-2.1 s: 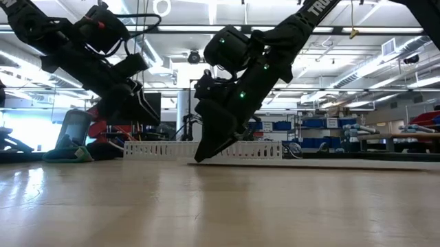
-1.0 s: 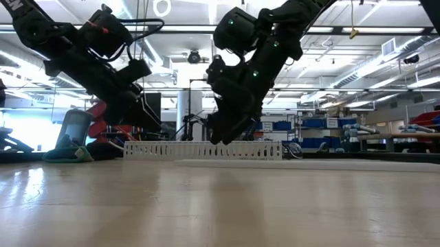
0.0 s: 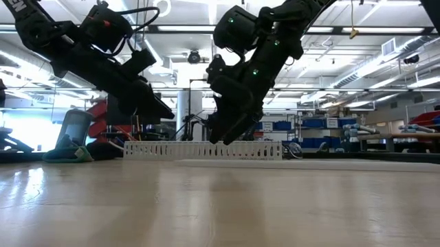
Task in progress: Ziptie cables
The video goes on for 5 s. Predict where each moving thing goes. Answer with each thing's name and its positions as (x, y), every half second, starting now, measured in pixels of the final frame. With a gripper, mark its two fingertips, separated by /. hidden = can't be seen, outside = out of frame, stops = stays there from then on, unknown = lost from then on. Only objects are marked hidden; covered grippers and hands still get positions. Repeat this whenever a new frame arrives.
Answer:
long white duct cover: (312, 165) (319, 165) (326, 166) (333, 166) (333, 166) (333, 166) (333, 166) (333, 166) (335, 166) (338, 165) (342, 167)
robot's left gripper: (171, 112)/(174, 117) (170, 112)/(175, 118) (170, 112)/(175, 118) (170, 112)/(176, 117) (172, 108)/(178, 113) (172, 107)/(178, 113) (172, 107)/(178, 113) (172, 107)/(179, 113) (174, 104)/(180, 111) (176, 98)/(183, 103) (179, 97)/(185, 101)
robot's right gripper: (212, 141)/(224, 143) (217, 145)/(230, 147) (287, 160)/(290, 147) (319, 136)/(325, 127) (256, 115)/(268, 126) (233, 149)/(239, 149) (242, 166)/(245, 164) (246, 172)/(248, 168) (246, 172)/(248, 169) (247, 172)/(248, 170) (248, 155)/(250, 155)

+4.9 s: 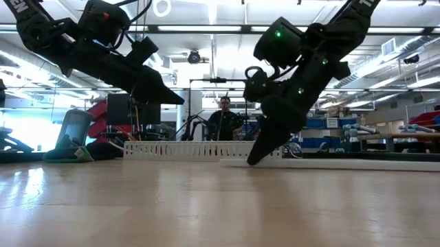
long white duct cover: (341, 164) (348, 177) (351, 183) stops
robot's left gripper: (177, 98)/(184, 102) (203, 101)/(202, 101) (246, 130)/(240, 133) (270, 121)/(266, 123) (272, 134)/(269, 134) (266, 129)/(265, 123) (279, 132)/(280, 124) (278, 144)/(279, 136) (279, 141)/(281, 134) (275, 139)/(279, 133) (269, 141)/(275, 137)
robot's right gripper: (249, 162)/(251, 161) (249, 147)/(251, 148) (265, 146)/(267, 149) (293, 116)/(293, 118) (298, 116)/(298, 118) (298, 115)/(299, 117) (298, 114)/(298, 116) (299, 110)/(299, 112) stops

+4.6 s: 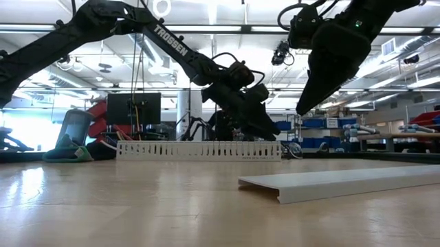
white slotted cable duct: (199, 151) (198, 151) (198, 151) (197, 151) (197, 151) (195, 148) (188, 142) (191, 145) (157, 138) (142, 148) (143, 152)
robot's left gripper: (275, 139)/(279, 133) (266, 144)/(272, 140) (254, 153)/(259, 153) (264, 146)/(270, 145) (264, 145)/(269, 145) (269, 133)/(274, 130) (257, 133)/(260, 128) (269, 136)/(270, 130) (242, 118)/(242, 113) (227, 135)/(223, 132) (224, 139)/(220, 136)
robot's right gripper: (298, 110)/(298, 112) (298, 110)/(298, 112) (296, 110)/(296, 111) (293, 110)/(294, 111) (293, 110)/(294, 111) (294, 110)/(294, 111) (294, 111)/(295, 112) (302, 112)/(302, 113) (320, 122)/(322, 121) (311, 99)/(312, 110) (291, 94)/(289, 103)

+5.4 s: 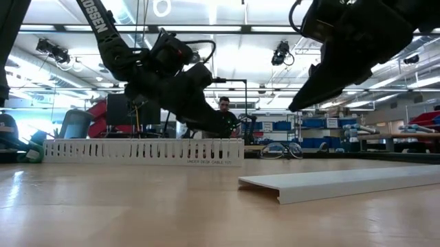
long white duct cover: (351, 183) (351, 183) (351, 183) (351, 183) (351, 183) (351, 183) (357, 185) (364, 187) (369, 189) (366, 188) (364, 185)
robot's left gripper: (229, 133)/(227, 127) (235, 127)/(234, 118) (238, 126)/(238, 121) (239, 127)/(239, 112) (237, 130)/(236, 117) (233, 137)/(233, 125) (233, 136)/(234, 124) stops
robot's right gripper: (294, 100)/(290, 106) (310, 91)/(307, 107) (309, 79)/(307, 98) (309, 89)/(302, 106) (298, 134)/(289, 142) (323, 145)/(288, 156) (346, 182)/(297, 177) (399, 165)/(321, 178) (411, 230)/(327, 207) (388, 225)/(332, 209) (388, 227)/(329, 208)

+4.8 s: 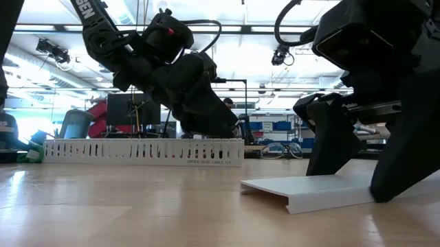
long white duct cover: (364, 188) (363, 180) (362, 172) (361, 165) (353, 155) (345, 120) (347, 124) (345, 129) (343, 134) (342, 139) (341, 146)
robot's left gripper: (233, 136)/(236, 121) (234, 134)/(238, 119) (236, 131)/(238, 117) (239, 128)/(241, 120) (236, 134)/(231, 130) (233, 145)/(229, 144) (238, 143)/(235, 141) (238, 150)/(235, 148) (235, 153)/(233, 152) stops
robot's right gripper: (390, 227)/(328, 207) (387, 227)/(329, 208) (366, 204)/(318, 189) (337, 169)/(306, 160) (308, 154)/(289, 147) (285, 105)/(276, 103) (292, 112)/(288, 109) (280, 119)/(278, 119) (269, 125)/(268, 126) (269, 125)/(268, 125) (270, 140)/(270, 139)

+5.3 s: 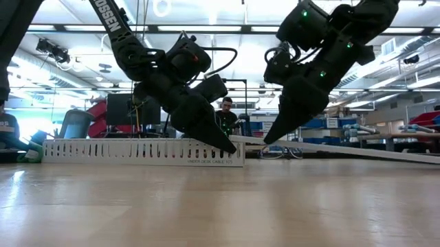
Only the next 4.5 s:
robot's left gripper: (236, 152)/(234, 151) (236, 152)/(234, 151) (235, 149)/(233, 148) (229, 147)/(226, 145) (226, 144)/(222, 143) (224, 146)/(220, 145) stops
robot's right gripper: (266, 141)/(267, 141) (269, 143)/(268, 143) (269, 143)/(268, 143) (269, 143)/(268, 144) (269, 143)/(268, 144) (269, 143)/(268, 144) (265, 139)/(265, 141) (262, 136)/(262, 138) (248, 120)/(249, 124) (243, 123)/(243, 124)

